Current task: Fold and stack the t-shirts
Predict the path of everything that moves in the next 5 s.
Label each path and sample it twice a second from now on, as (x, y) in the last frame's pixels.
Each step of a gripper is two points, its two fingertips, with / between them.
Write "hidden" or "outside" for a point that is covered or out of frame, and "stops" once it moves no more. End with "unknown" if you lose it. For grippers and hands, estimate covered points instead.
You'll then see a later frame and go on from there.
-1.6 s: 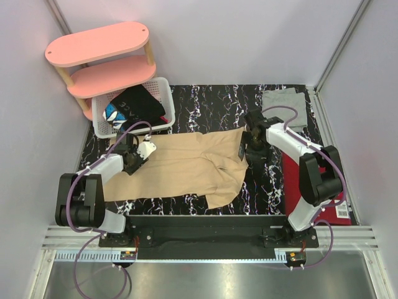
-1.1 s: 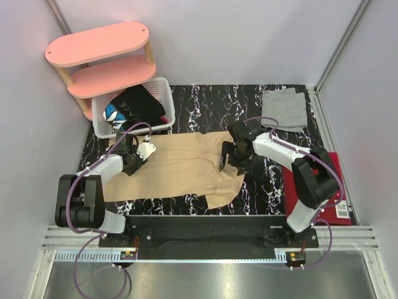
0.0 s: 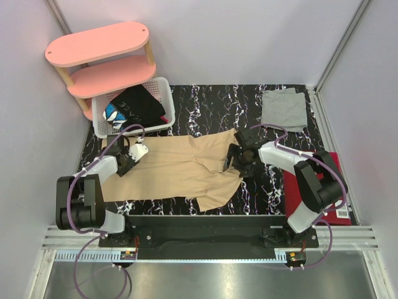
robot's left gripper: (118, 165)/(123, 171) (120, 165)/(125, 170) (128, 169)/(133, 175) (127, 164)/(133, 170) (133, 159)/(138, 165) (131, 160)/(136, 166) (130, 161)/(135, 167) (124, 158)/(132, 165) (117, 176)/(124, 183) (105, 187)/(114, 193) (94, 204)/(103, 209)
robot's right gripper: (225, 170)/(240, 176) (236, 170)/(252, 176) (220, 162)/(235, 163) (224, 167)/(238, 167) (220, 160)/(232, 164) (237, 152)/(250, 155) (244, 144)/(259, 146) (217, 191)/(233, 186) (207, 212)/(219, 201) (201, 213)/(210, 203) (201, 213)/(210, 204)

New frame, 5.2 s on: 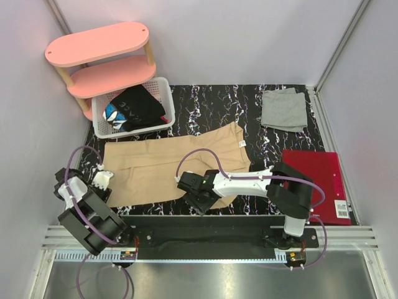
tan t-shirt: (180, 169) (180, 169) (180, 169) (180, 169) (180, 170) (179, 171) (185, 177) (185, 173) (186, 171) stops
robot's left gripper: (94, 207)/(103, 211) (91, 205)/(100, 209) (90, 205)/(99, 209) (98, 202)/(98, 202) (101, 200)/(101, 200) (99, 197)/(99, 197) (98, 197)/(98, 197) (95, 186)/(95, 186) (101, 177)/(101, 177) (101, 173)/(101, 173) (103, 169)/(103, 169)
robot's right gripper: (202, 213)/(210, 204) (202, 212)/(210, 203) (202, 211)/(210, 204) (203, 209)/(209, 203) (209, 206)/(209, 206) (228, 210)/(228, 210) (247, 222)/(247, 222) (242, 199)/(242, 199) (250, 178)/(250, 178) (246, 166)/(246, 166) (242, 155)/(242, 155)

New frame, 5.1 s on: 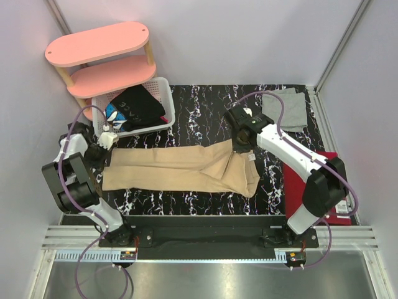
robot's left gripper: (103, 169)/(103, 169) (93, 171)/(104, 177) (95, 151)/(107, 160) (114, 173)/(123, 182) (113, 175)/(121, 183) stops
robot's right gripper: (240, 152)/(240, 152) (235, 150)/(235, 150) (230, 135)/(249, 134) (228, 152)/(248, 152) (207, 173)/(227, 173) (200, 167)/(220, 167) (193, 154)/(212, 155) (195, 131)/(215, 131) (201, 156)/(220, 159) (185, 156)/(199, 162) (184, 154)/(195, 162)

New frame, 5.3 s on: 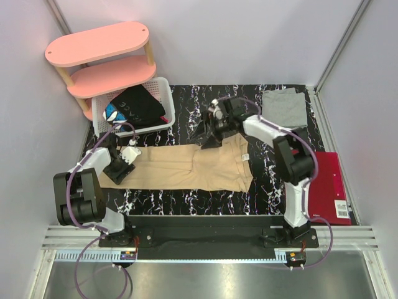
tan t-shirt: (182, 166) (181, 166) (181, 165) (186, 163) (200, 160) (205, 159) (206, 159) (206, 159) (205, 159) (205, 159) (202, 159)
robot's left gripper: (111, 175)/(119, 183) (110, 176)/(118, 184) (106, 177)/(114, 185) (113, 154)/(123, 161) (115, 148)/(125, 154) (131, 163)/(138, 170) (139, 160)/(145, 166) (140, 165)/(146, 171) (134, 167)/(141, 173) (133, 168)/(139, 175) (128, 171)/(134, 179)
robot's right gripper: (191, 140)/(201, 148) (206, 172)/(218, 184) (210, 172)/(223, 184) (218, 157)/(232, 168) (238, 151)/(257, 155) (248, 140)/(267, 141) (248, 145)/(267, 146) (247, 145)/(266, 146) (248, 145)/(267, 147) (248, 145)/(267, 147) (250, 142)/(269, 144)

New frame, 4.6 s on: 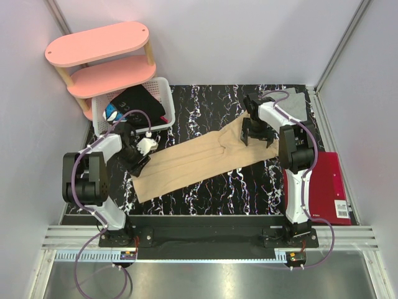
tan t-shirt: (205, 159) (201, 160) (197, 161) (195, 161) (195, 153) (198, 144) (201, 141) stops
robot's left gripper: (132, 169)/(138, 176) (126, 174)/(133, 181) (129, 167)/(136, 175) (133, 167)/(138, 174) (134, 172)/(140, 181) (146, 174)/(152, 184) (157, 171)/(163, 179) (106, 142)/(120, 148) (91, 158)/(103, 156) (93, 158)/(104, 156) (94, 160)/(105, 159)
robot's right gripper: (248, 145)/(267, 147) (248, 140)/(267, 143) (232, 147)/(252, 149) (237, 155)/(256, 157) (232, 140)/(250, 142) (232, 121)/(249, 124) (237, 115)/(254, 116) (182, 136)/(200, 124) (170, 188)/(181, 169) (155, 196)/(166, 178) (161, 192)/(172, 176)

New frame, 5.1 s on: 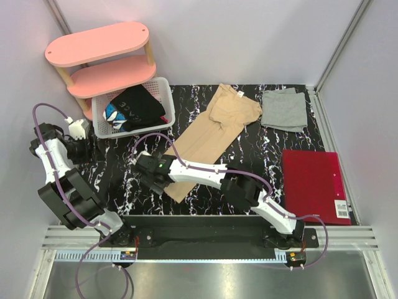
tan t-shirt: (201, 141) (201, 141) (201, 141) (201, 142) (193, 156) (194, 158) (200, 153) (201, 149) stops
robot's left gripper: (94, 160)/(105, 159) (93, 160)/(105, 159) (93, 160)/(105, 159) (94, 161)/(105, 160) (93, 160)/(105, 160) (93, 160)/(105, 160) (97, 159)/(109, 159) (99, 158)/(111, 159) (100, 158)/(111, 159) (103, 162)/(114, 163) (105, 161)/(116, 163)
robot's right gripper: (162, 188)/(173, 173) (160, 189)/(171, 177) (161, 189)/(165, 184) (164, 183)/(164, 183) (154, 202)/(154, 202) (167, 193)/(167, 193) (176, 168)/(176, 168) (191, 152)/(191, 152) (189, 157)/(199, 152) (203, 125)/(217, 120) (172, 192)/(182, 176)

